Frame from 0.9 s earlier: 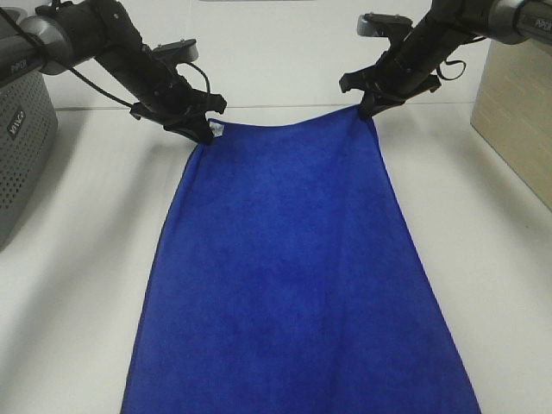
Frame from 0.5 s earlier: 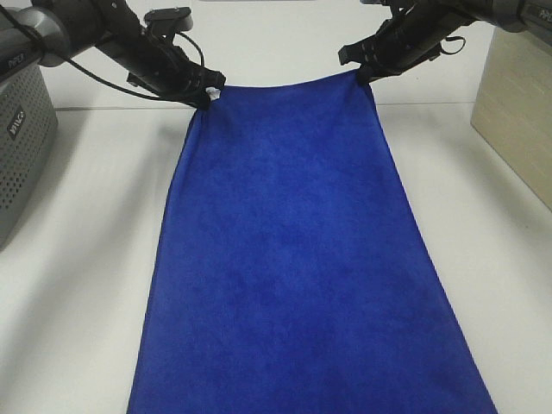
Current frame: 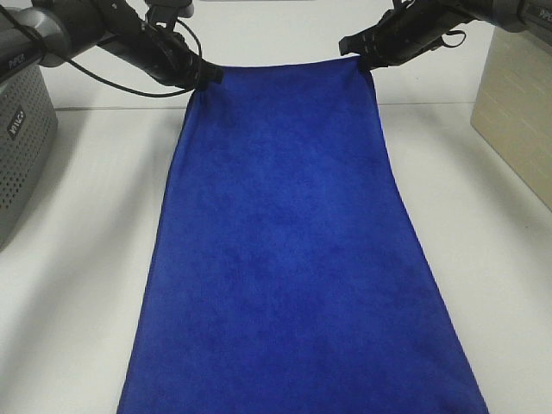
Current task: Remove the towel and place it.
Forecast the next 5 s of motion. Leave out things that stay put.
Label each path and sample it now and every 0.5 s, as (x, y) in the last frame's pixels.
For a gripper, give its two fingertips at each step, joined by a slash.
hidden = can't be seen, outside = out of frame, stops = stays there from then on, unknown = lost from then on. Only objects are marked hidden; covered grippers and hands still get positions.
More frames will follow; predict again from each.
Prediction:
left gripper: (211, 85)/(219, 78) (214, 74)/(221, 70) (216, 81)/(223, 76) (219, 89)/(225, 84) (220, 96)/(226, 91) (219, 102)/(226, 97) (219, 109)/(226, 104) (210, 110)/(223, 103) (143, 67)/(191, 74) outside outside
right gripper: (359, 65)/(365, 69) (358, 57)/(364, 63) (357, 68)/(362, 73) (355, 79)/(361, 84) (352, 88)/(358, 93) (346, 95)/(356, 99) (341, 102)/(353, 104) (342, 94)/(360, 92) (371, 59)/(412, 61) outside outside

